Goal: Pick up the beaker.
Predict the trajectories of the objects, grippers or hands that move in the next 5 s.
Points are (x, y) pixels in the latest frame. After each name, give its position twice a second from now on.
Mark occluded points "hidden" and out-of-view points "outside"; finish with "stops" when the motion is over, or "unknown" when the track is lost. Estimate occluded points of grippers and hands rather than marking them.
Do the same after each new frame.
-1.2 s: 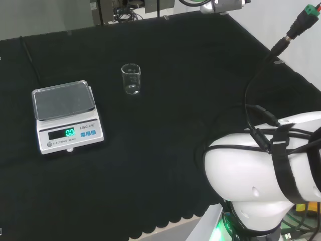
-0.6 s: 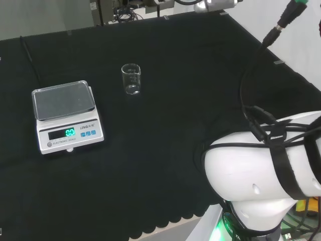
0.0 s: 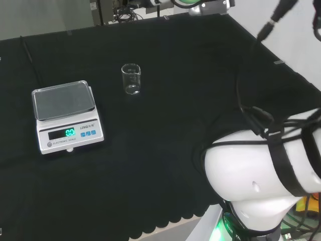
robot's hand: outside (142, 11) (131, 37) (123, 33) (124, 48) (130, 50) (126, 59) (125, 63) (125, 70) (131, 74) (128, 79)

